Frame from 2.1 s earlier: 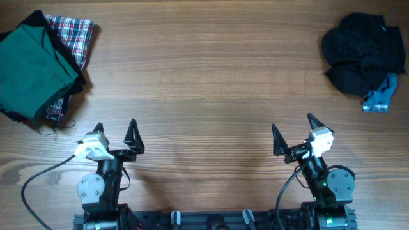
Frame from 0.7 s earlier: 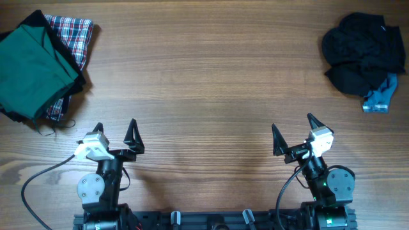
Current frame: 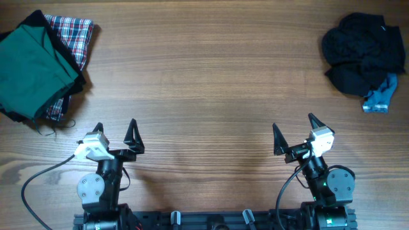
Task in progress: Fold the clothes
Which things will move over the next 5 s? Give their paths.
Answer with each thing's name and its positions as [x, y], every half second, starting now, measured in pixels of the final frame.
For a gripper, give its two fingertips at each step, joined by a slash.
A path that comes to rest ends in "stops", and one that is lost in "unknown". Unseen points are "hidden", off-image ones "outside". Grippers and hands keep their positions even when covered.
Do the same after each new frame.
black shirt: [363, 52] [363, 52] [363, 52] [363, 52] [363, 52] [363, 52] [363, 52] [363, 52] [356, 49] [304, 41] [263, 44]
blue garment: [372, 69] [372, 69] [372, 69] [372, 69] [372, 69] [372, 69] [372, 69] [372, 69] [372, 69] [365, 69] [360, 69]
robot's left gripper: [101, 124]/[132, 120] [103, 124]/[132, 120] [123, 119]/[149, 122] [131, 86]/[155, 85] [150, 58]/[181, 63] [151, 64]/[181, 69] [150, 66]/[181, 71] [147, 65]/[178, 70] [146, 63]/[177, 68] [149, 64]/[180, 69] [152, 67]/[182, 72]
robot's right gripper: [276, 124]/[309, 114] [277, 123]/[309, 114] [284, 109]/[316, 101] [262, 66]/[288, 58] [264, 53]/[293, 38] [322, 33]/[354, 45] [349, 48]/[372, 66] [353, 58]/[364, 68] [343, 38]/[343, 39] [286, 4]/[287, 4] [236, 6]/[236, 6]

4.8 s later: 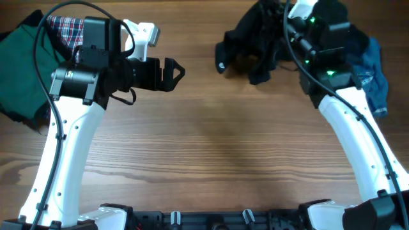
black shirt: [284, 40] [238, 49] [229, 55] [229, 57] [223, 70] [217, 73] stops
robot's left gripper: [152, 67]/[182, 72] [155, 68]/[184, 73] [161, 55]/[189, 60] [192, 48]/[192, 48] [171, 45]/[171, 45] [131, 45]/[131, 45] [132, 50]/[132, 50] stops
robot's right gripper: [261, 2]/[261, 2] [219, 11]/[219, 10] [204, 21]/[204, 21] [200, 25]/[200, 25] [206, 27]/[226, 23] [276, 28]/[307, 33] [249, 69]/[268, 64] [244, 77]/[257, 71] [247, 79]/[251, 77] [266, 52]/[266, 52] [271, 47]/[293, 44]

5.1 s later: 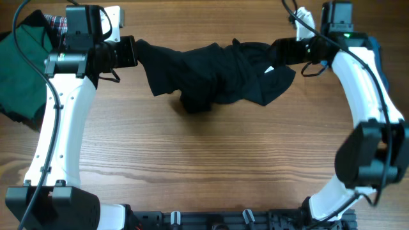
black shirt: [216, 73] [216, 73] [213, 74] [208, 73] [207, 67] [211, 52] [211, 29] [217, 69] [214, 102] [220, 92] [268, 66]
robot's left gripper: [133, 50]/[133, 50] [133, 51]/[133, 51] [133, 51]/[133, 51] [133, 52]/[133, 52] [133, 53]/[134, 53] [128, 33]/[128, 33] [85, 8]/[85, 8] [91, 43]/[91, 43] [80, 78]/[80, 78] [93, 67]/[93, 67] [86, 14]/[86, 14]
robot's right gripper: [265, 55]/[286, 51] [251, 82]/[265, 80] [238, 88]/[248, 85] [239, 78]/[239, 78] [262, 43]/[262, 43] [309, 6]/[309, 5] [332, 8]/[332, 8] [325, 40]/[326, 40] [330, 63]/[331, 63] [319, 59]/[319, 59] [327, 4]/[327, 4]

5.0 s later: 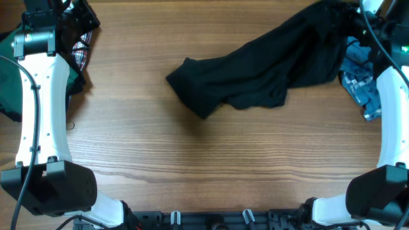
black shirt: [268, 66] [248, 73] [248, 73] [248, 73] [248, 73] [248, 73] [247, 74] [208, 56] [209, 57] stops
robot's left gripper: [86, 14]/[86, 14] [113, 31]/[114, 30] [161, 46]/[172, 42] [185, 51]/[202, 49] [186, 62]/[201, 59] [195, 63]/[199, 62] [190, 59]/[190, 59] [155, 12]/[161, 11] [158, 38]/[180, 34] [177, 45]/[200, 42] [171, 53]/[194, 45]
robot's right gripper: [327, 4]/[327, 4] [301, 12]/[326, 11] [293, 35]/[318, 38] [293, 37]/[318, 41] [293, 37]/[318, 41] [293, 37]/[318, 41] [293, 37]/[318, 41] [293, 37]/[318, 41] [280, 38]/[302, 40] [252, 40]/[274, 38] [249, 50]/[268, 49]

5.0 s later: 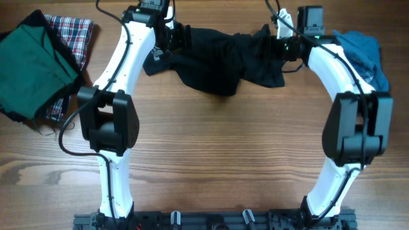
black shirt: [211, 59] [211, 59] [211, 58] [212, 57] [216, 57] [216, 57] [215, 57] [217, 55] [218, 53] [220, 54] [222, 56]
robot's left gripper: [171, 53]/[194, 45] [164, 52]/[188, 44] [166, 59]/[188, 51] [158, 59]/[179, 51] [156, 61]/[177, 53] [159, 58]/[179, 52] [156, 43]/[177, 37] [156, 43]/[177, 37] [156, 43]/[177, 37] [156, 43]/[177, 38] [159, 56]/[180, 51]
robot's right gripper: [249, 50]/[268, 49] [256, 53]/[269, 53] [257, 52]/[258, 52] [277, 25]/[278, 25] [303, 24]/[318, 27] [280, 61]/[301, 67] [271, 73]/[293, 75] [281, 75]/[288, 74] [296, 37]/[297, 37] [328, 25]/[336, 26] [291, 37]/[317, 44]

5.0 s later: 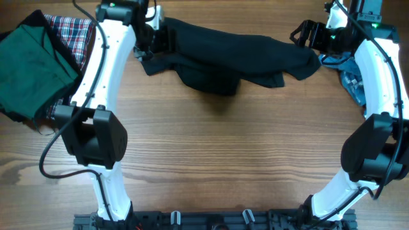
black shirt: [222, 56] [222, 56] [222, 56] [222, 56] [223, 53] [223, 56] [209, 60] [203, 63] stops
robot's left gripper: [159, 56]/[180, 51] [181, 70]/[196, 63] [176, 77]/[191, 68] [187, 74]/[196, 70] [186, 66]/[186, 66] [161, 35]/[161, 35] [143, 24]/[143, 24] [133, 24]/[133, 24] [132, 26]/[132, 26] [132, 30]/[132, 30] [131, 31]/[131, 31]
robot's right gripper: [291, 37]/[317, 44] [289, 37]/[314, 44] [289, 37]/[314, 44] [289, 37]/[314, 44] [288, 45]/[312, 53] [284, 49]/[307, 58] [281, 57]/[304, 65] [265, 80]/[289, 84] [263, 84]/[285, 91] [267, 85]/[277, 88] [273, 90]/[273, 90]

